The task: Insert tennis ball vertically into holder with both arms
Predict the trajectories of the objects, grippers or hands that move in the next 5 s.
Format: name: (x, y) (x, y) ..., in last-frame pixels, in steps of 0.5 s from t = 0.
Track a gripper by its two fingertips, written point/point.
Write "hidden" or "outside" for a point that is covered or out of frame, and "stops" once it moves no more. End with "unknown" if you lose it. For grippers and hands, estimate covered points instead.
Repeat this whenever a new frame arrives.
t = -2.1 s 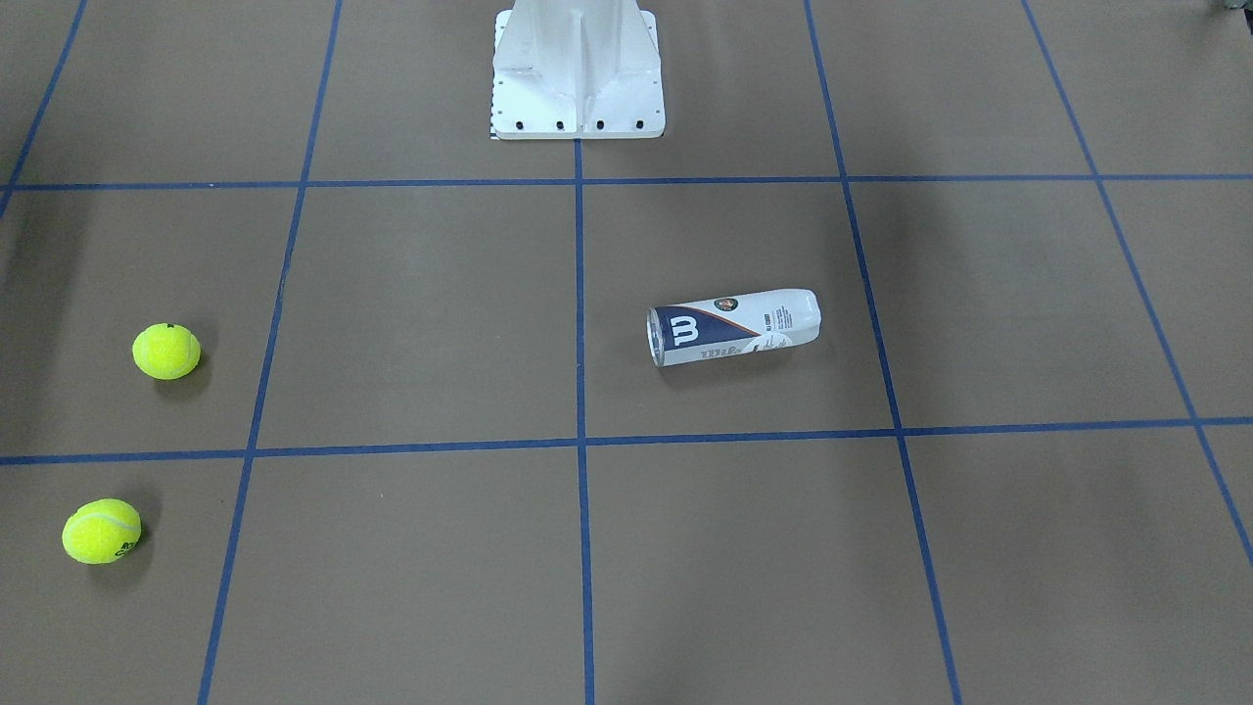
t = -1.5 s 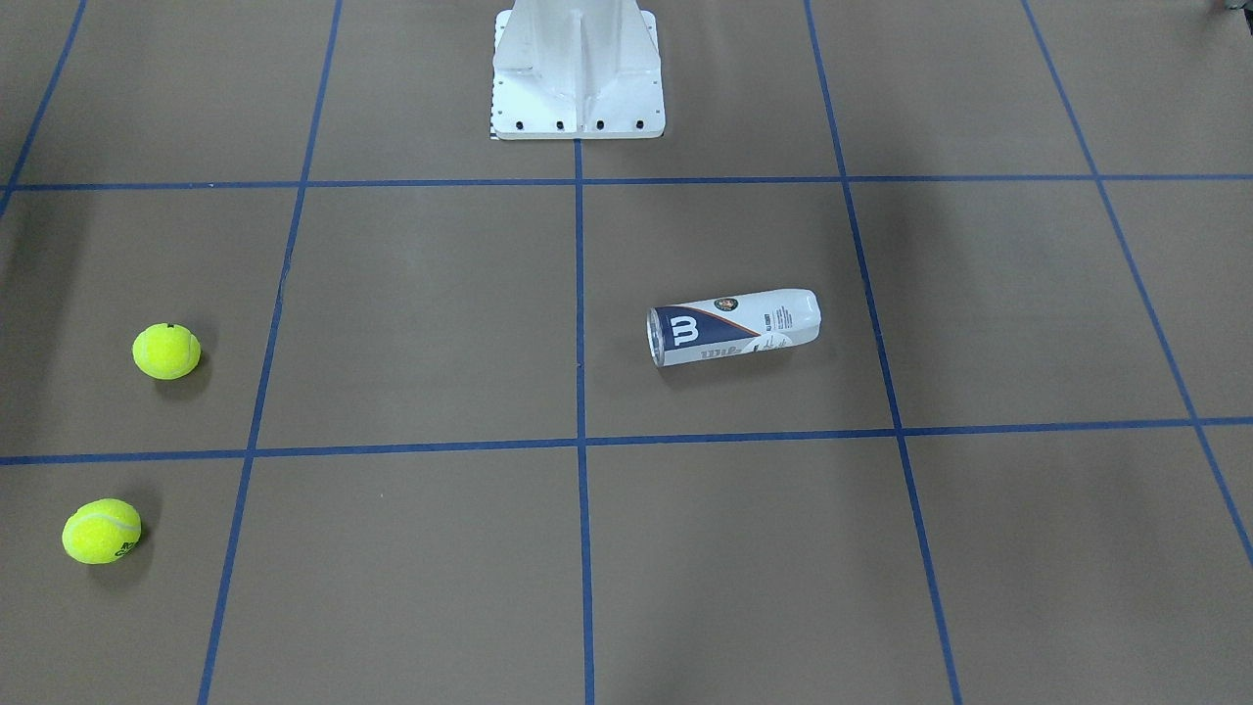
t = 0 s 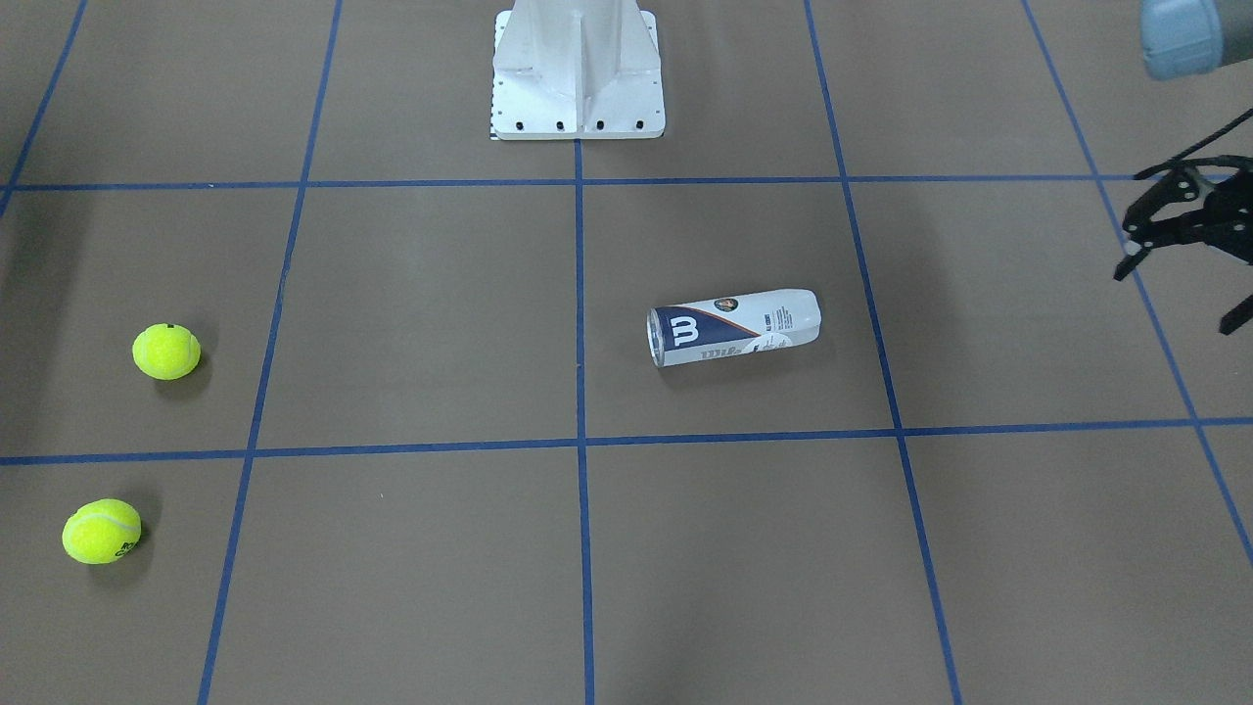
robot's left gripper: outside/(1153, 276) (953, 318)/(888, 252) (765, 309)/(724, 244) (687, 334)/(660, 270) (668, 345)/(648, 284) (658, 360)/(643, 302) (662, 364)/(647, 307) (664, 365)/(650, 308) (664, 366)/(650, 310) stops

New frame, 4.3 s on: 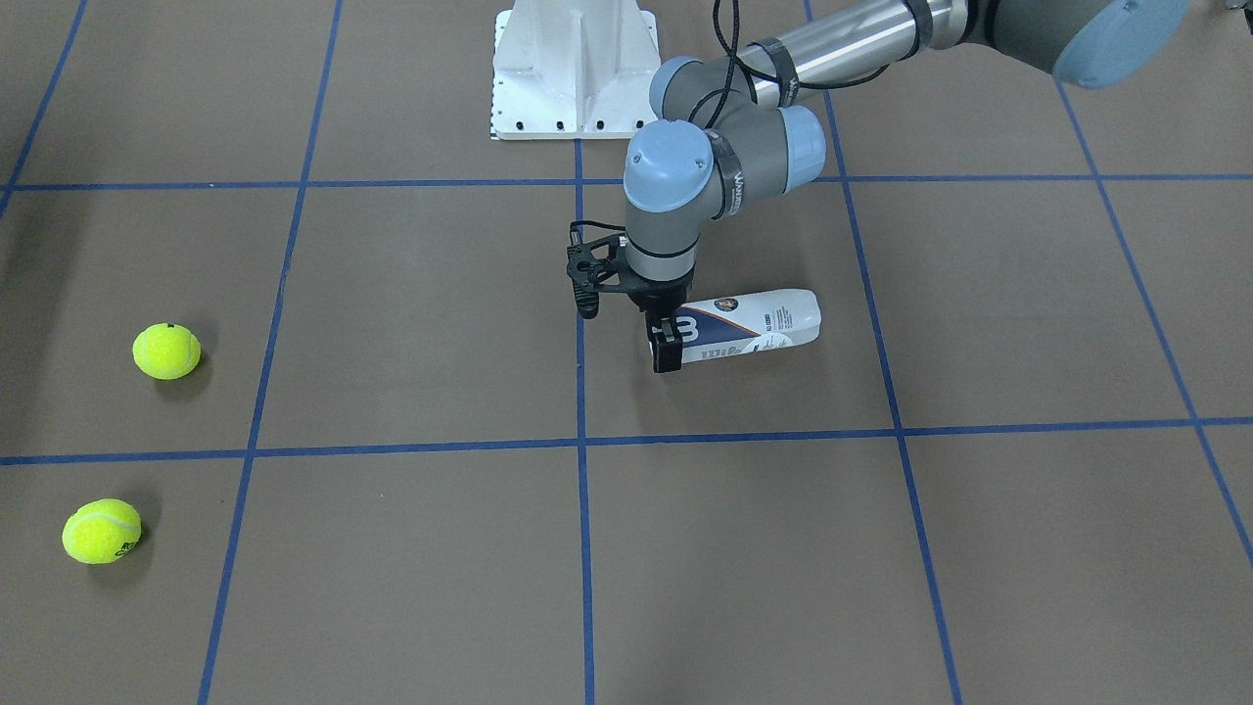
white tennis ball can: (734, 327) (729, 324) (723, 320) (698, 311) (603, 280) (571, 273) (590, 285) (610, 297) (617, 305) (620, 312) (623, 319)
robot's left gripper: (661, 368)/(648, 312) (658, 372)/(645, 316) (657, 371)/(647, 324) (621, 346)/(607, 299) (537, 304)/(504, 253) (531, 273)/(487, 216) (614, 285)/(569, 227) (628, 303)/(582, 246) (635, 321)/(589, 268) stops

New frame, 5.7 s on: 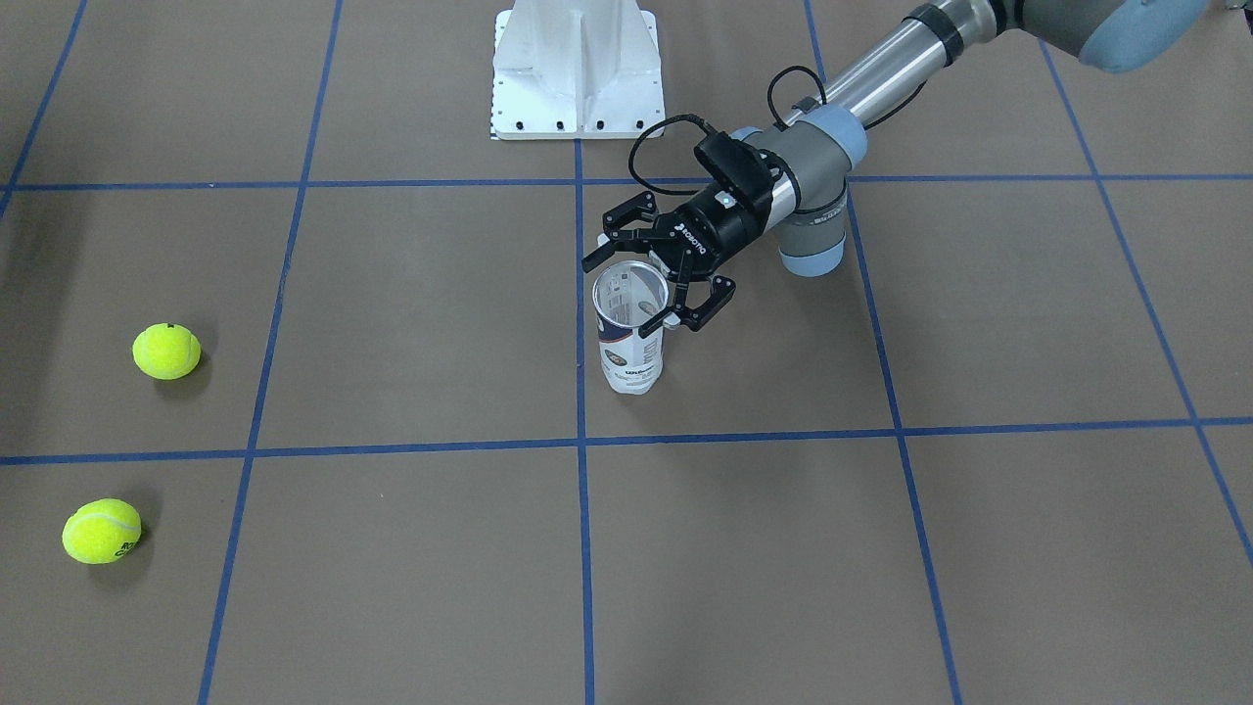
robot's left gripper: (637, 329)/(584, 267) (635, 325)/(582, 263) (636, 310)/(579, 245) (635, 280)/(568, 211) (690, 292)/(615, 225) (791, 301)/(727, 229) (840, 308)/(782, 246) (825, 317)/(771, 259) (769, 317)/(720, 264) (734, 333)/(679, 281) (731, 343)/(675, 293)
robot's right gripper: outside outside outside outside outside outside outside (43, 306)/outside (122, 317)/(47, 321) (163, 328)/(88, 332) (188, 334)/(114, 340)

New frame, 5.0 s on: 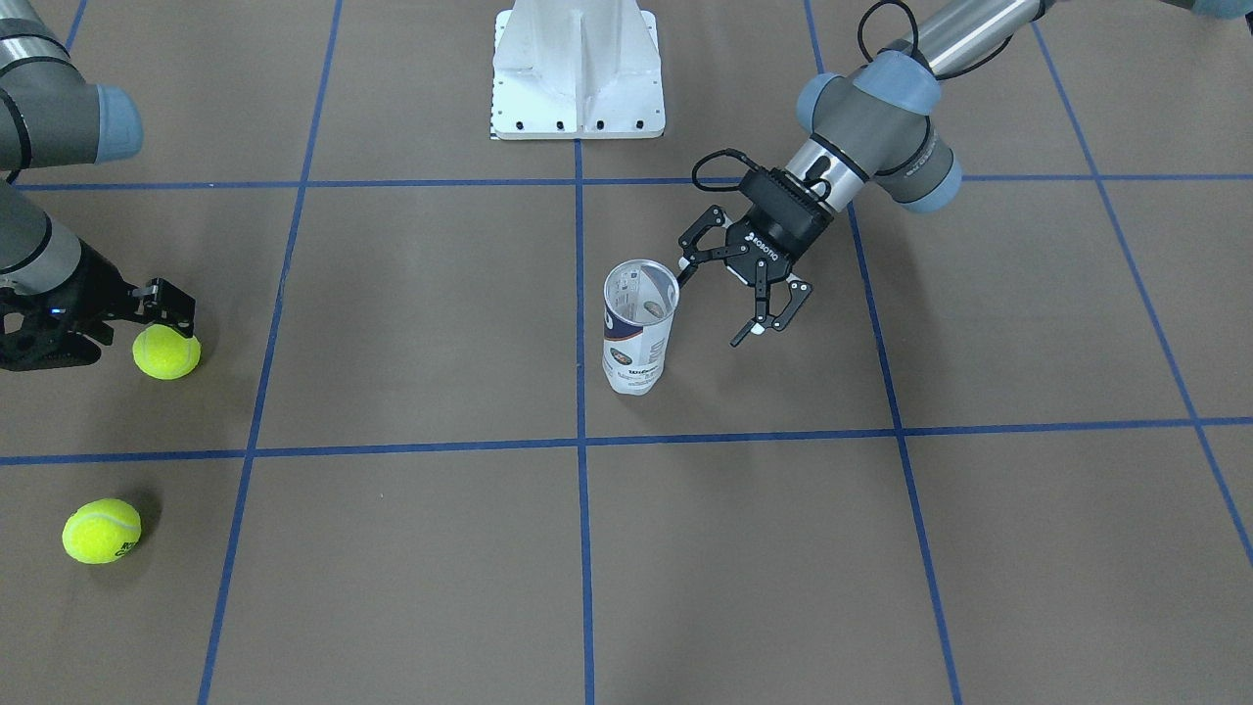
yellow tennis ball: (166, 351) (168, 351) (170, 351) (172, 351) (180, 344) (178, 345) (174, 348) (174, 349) (185, 344) (197, 338) (212, 324)
robot's left gripper: (731, 343)/(675, 293) (732, 348)/(677, 298) (733, 348)/(678, 299) (732, 347)/(676, 298) (721, 357)/(665, 307) (711, 357)/(656, 310) (709, 353)/(654, 306) (685, 337)/(634, 289) (671, 344)/(619, 298) (663, 352)/(610, 306) (666, 355)/(612, 310)
robot's right gripper: (189, 335)/(114, 340) (196, 350)/(121, 355) (206, 353)/(132, 358) (204, 354)/(151, 360) (214, 344)/(158, 354) (217, 350)/(160, 363) (211, 349)/(154, 363) (205, 351)/(148, 364) (221, 349)/(162, 364) (233, 337)/(174, 355) (242, 326)/(184, 346)

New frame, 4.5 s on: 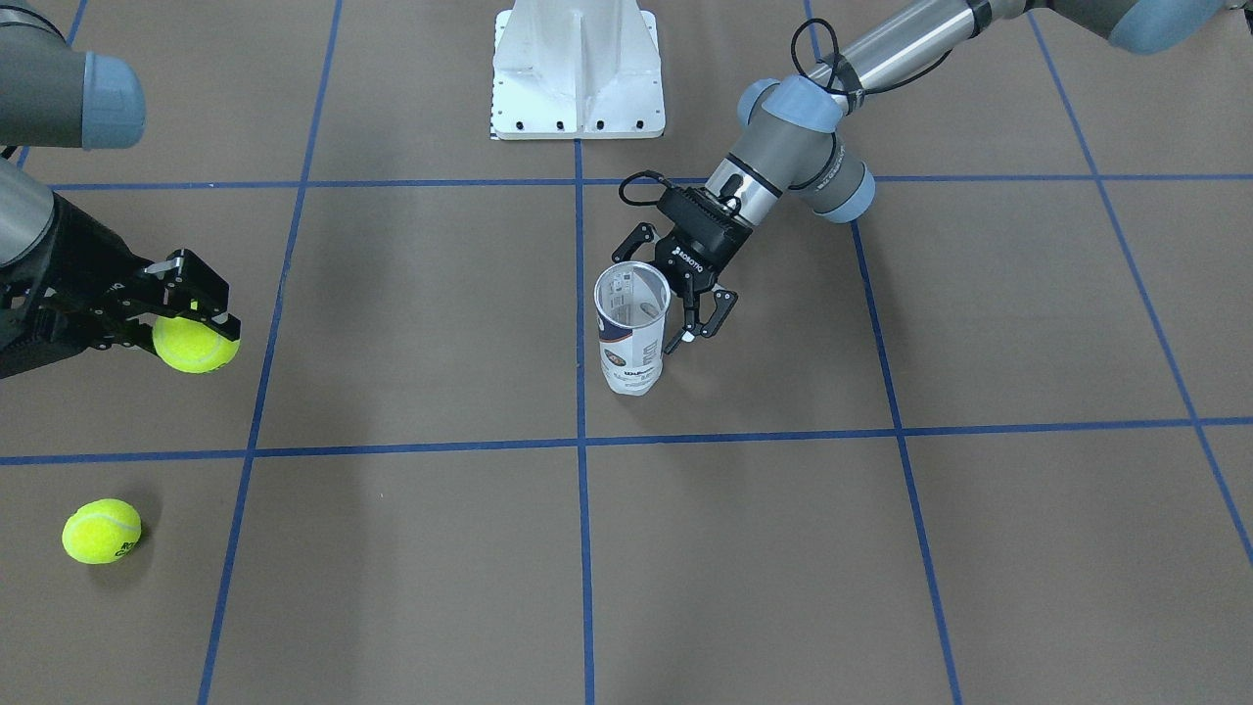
yellow tennis ball: (196, 339) (211, 326) (225, 312) (271, 293) (343, 270) (408, 249) (454, 236) (492, 227) (541, 240) (595, 260) (615, 275)
robot's left gripper: (663, 351)/(610, 306) (665, 355)/(612, 310) (668, 362)/(614, 318) (655, 371)/(600, 328) (657, 374)/(601, 331) (662, 379)/(606, 338) (662, 379)/(606, 338) (650, 377)/(594, 334) stops
robot's right gripper: (232, 339)/(173, 356) (242, 327)/(183, 346) (260, 311)/(199, 332) (306, 295)/(245, 315) (387, 269)/(326, 289) (448, 253)/(387, 275) (513, 233)/(451, 256) (551, 228)/(488, 250) (600, 243)/(536, 264) (645, 269)/(580, 287) (670, 291)/(606, 307)

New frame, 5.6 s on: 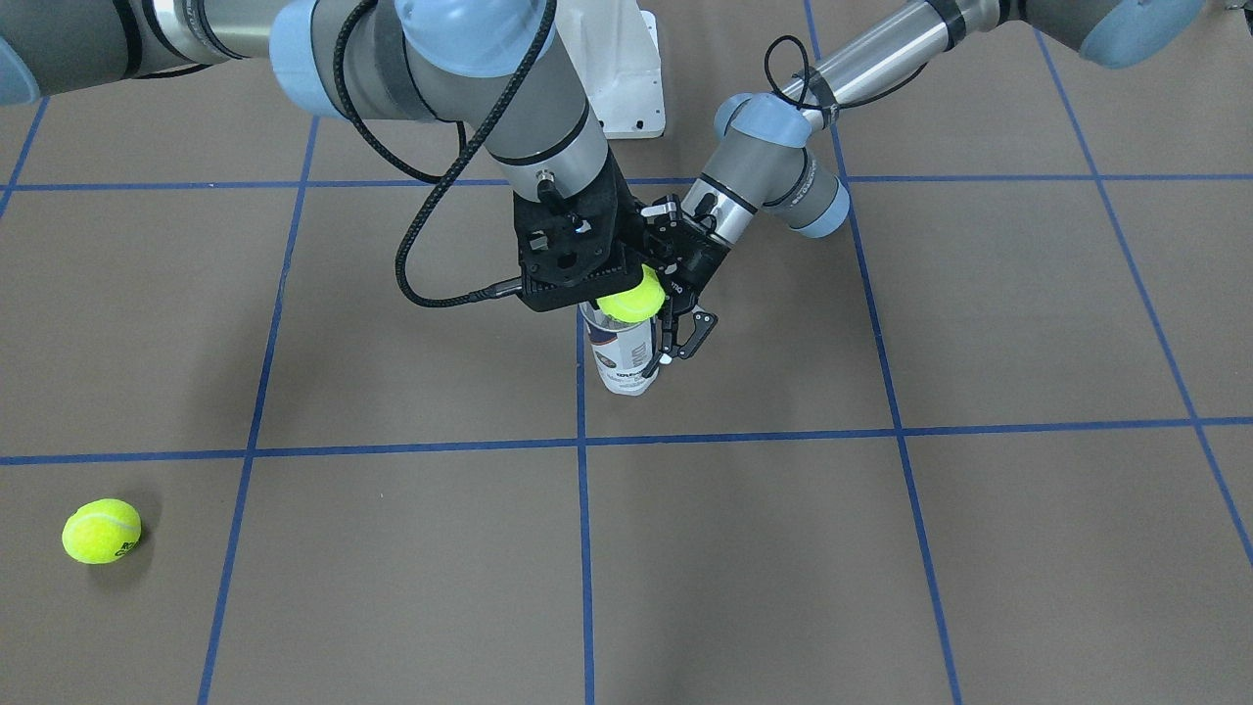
yellow tennis ball: (630, 290) (626, 293) (622, 297) (622, 326) (623, 358) stops
robot's right gripper: (668, 295)/(604, 310) (664, 297)/(600, 312) (657, 300)/(595, 314) (669, 291)/(584, 310) (671, 287)/(585, 307) (656, 300)/(569, 318) (517, 395)/(425, 405) (279, 482)/(178, 498) (75, 528)/outside (105, 526)/(10, 556) (141, 510)/(53, 538)

